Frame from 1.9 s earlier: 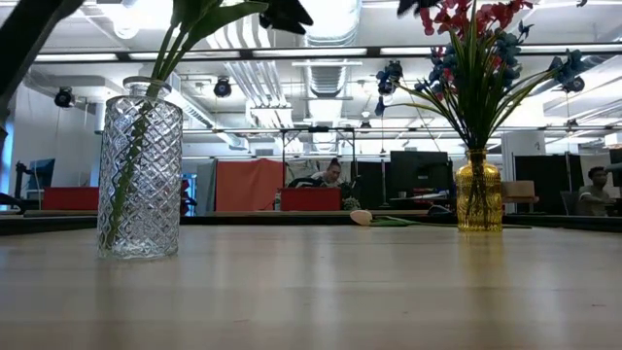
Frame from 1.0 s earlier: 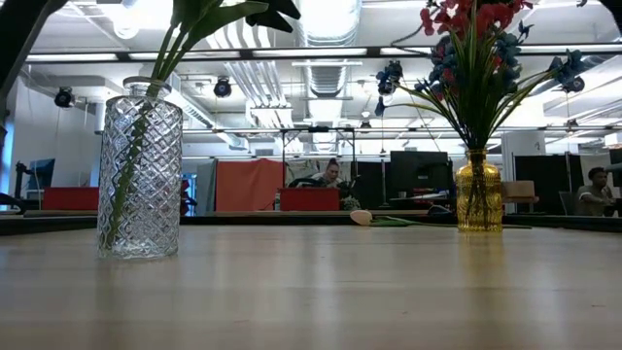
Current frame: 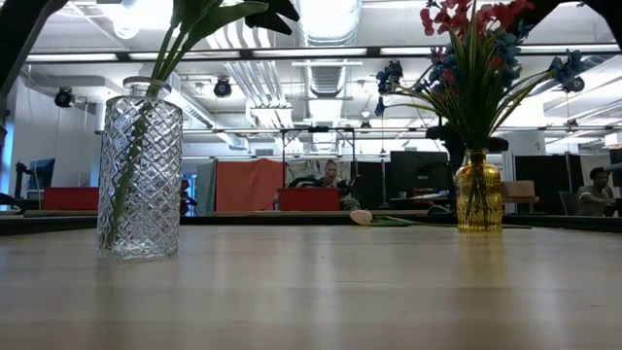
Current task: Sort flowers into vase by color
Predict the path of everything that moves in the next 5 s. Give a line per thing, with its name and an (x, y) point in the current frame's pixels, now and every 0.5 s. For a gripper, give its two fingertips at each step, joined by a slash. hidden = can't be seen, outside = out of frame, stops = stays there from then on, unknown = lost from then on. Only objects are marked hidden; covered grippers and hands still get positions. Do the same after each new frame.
pale pink tulip with green stem: (428, 222) (428, 222) (428, 222) (428, 222) (428, 222) (426, 222) (413, 201) (400, 143) hidden hidden hidden
robot's left gripper: (291, 31)/(298, 20) (291, 31)/(298, 20) (291, 31)/(297, 20) (291, 31)/(297, 20) (291, 31)/(297, 20) (291, 31)/(297, 20) (291, 31)/(298, 20) (291, 31)/(297, 20) (295, 29)/(300, 15) (300, 9)/outside outside
robot's right gripper: (456, 170)/(465, 171) (440, 186)/(451, 191) (421, 193)/(426, 199) (407, 200)/(410, 203) (406, 217)/(407, 217) (407, 220)/(408, 219) (399, 198)/(399, 198) (386, 139)/(387, 139) (395, 47)/(395, 47) outside outside

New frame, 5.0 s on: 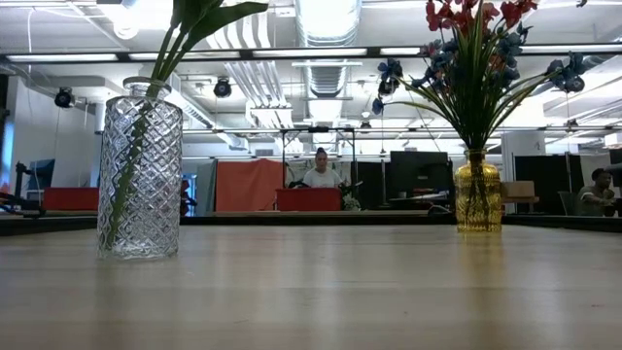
pale pink tulip with green stem: hidden hidden hidden hidden hidden hidden hidden (130, 0) (145, 0) (141, 0) (155, 15)

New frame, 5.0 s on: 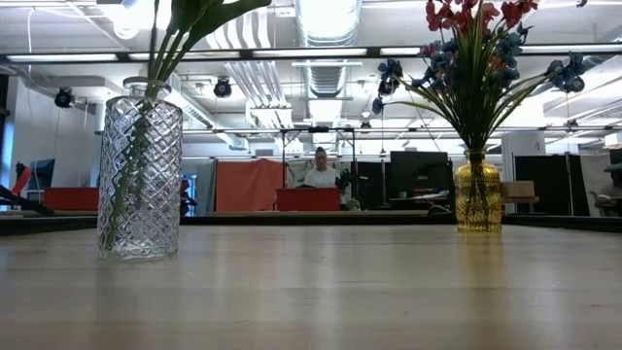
pale pink tulip with green stem: (155, 15) (153, 47) (153, 60) stops
robot's left gripper: outside outside outside outside outside outside (140, 19)/(140, 19) (153, 65)/(153, 65) (153, 72)/(153, 72) stops
robot's right gripper: outside outside outside outside outside outside outside outside outside outside (575, 45)/(564, 52)

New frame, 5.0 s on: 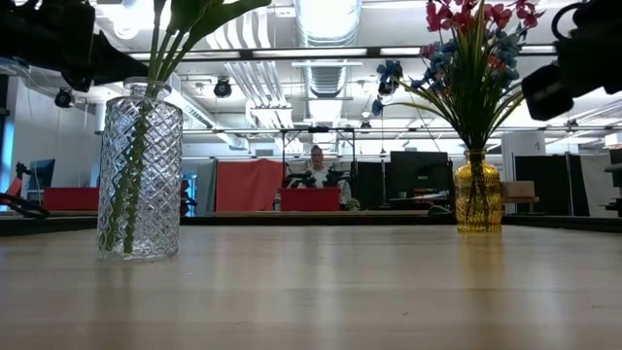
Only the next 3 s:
robot's right gripper: (575, 45)/(564, 52) (495, 78)/(493, 80) (493, 94)/(490, 96) (486, 95)/(485, 97) (479, 101)/(479, 103) (487, 96)/(485, 98) (507, 86)/(502, 88)

